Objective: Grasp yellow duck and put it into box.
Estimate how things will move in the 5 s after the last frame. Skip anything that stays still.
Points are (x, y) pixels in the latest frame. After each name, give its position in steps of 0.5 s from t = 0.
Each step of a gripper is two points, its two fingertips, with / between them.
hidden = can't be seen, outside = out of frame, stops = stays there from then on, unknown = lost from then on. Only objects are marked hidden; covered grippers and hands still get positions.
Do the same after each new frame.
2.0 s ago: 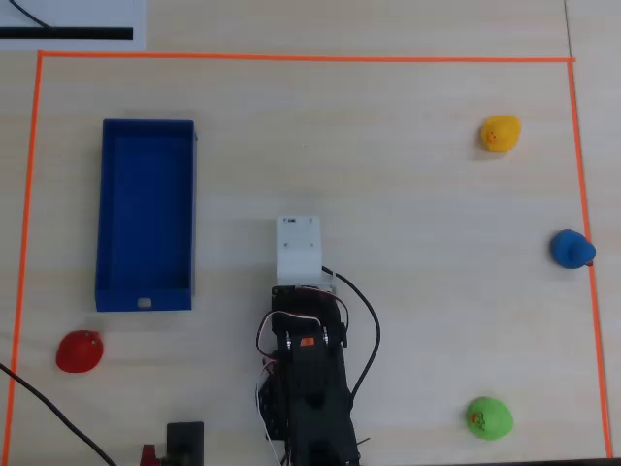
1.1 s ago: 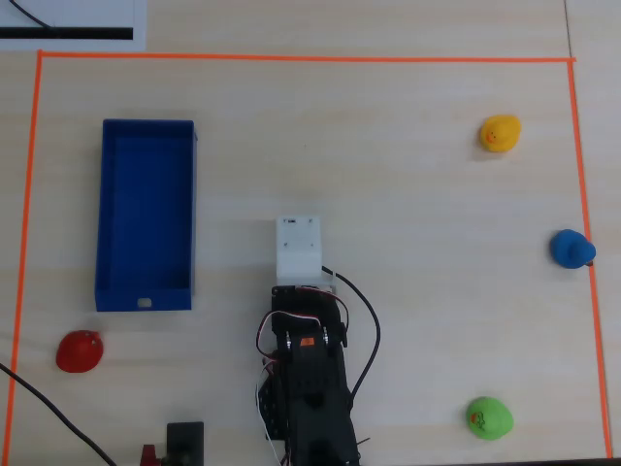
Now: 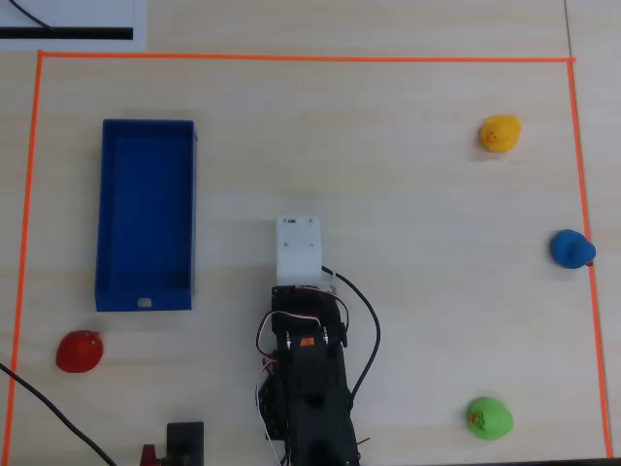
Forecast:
gripper: (300, 290)/(300, 290) (300, 290)/(300, 290) (300, 290)/(300, 290) (299, 290)/(299, 290) (309, 242)/(309, 242) (370, 139)/(370, 139) (504, 95)/(501, 91) (531, 110)/(523, 94) (517, 113)/(504, 92) (517, 127)/(505, 105) (510, 139)/(498, 123)

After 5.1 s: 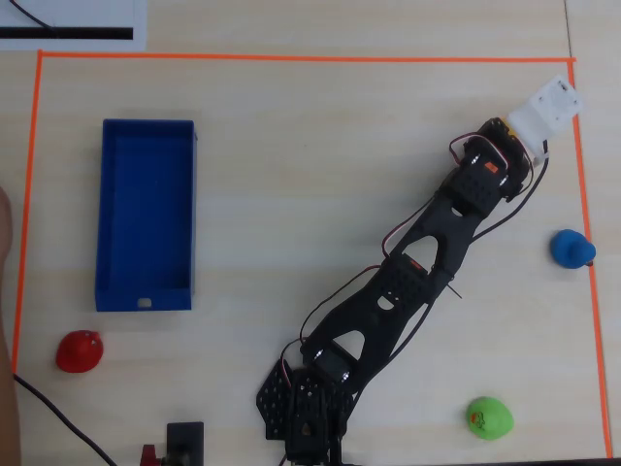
yellow rubber duck: (502, 135) hidden (376, 137) (231, 213) hidden hidden (144, 245) (146, 225) stops
gripper: (507, 140)/(501, 131) (494, 144)/(491, 140) (370, 144)/(365, 141) (230, 213)/(224, 213) (136, 221)/(129, 221) (153, 205)/(130, 206) (188, 179)/(187, 179) (297, 225)/(297, 225) (298, 288)/(298, 288) stops

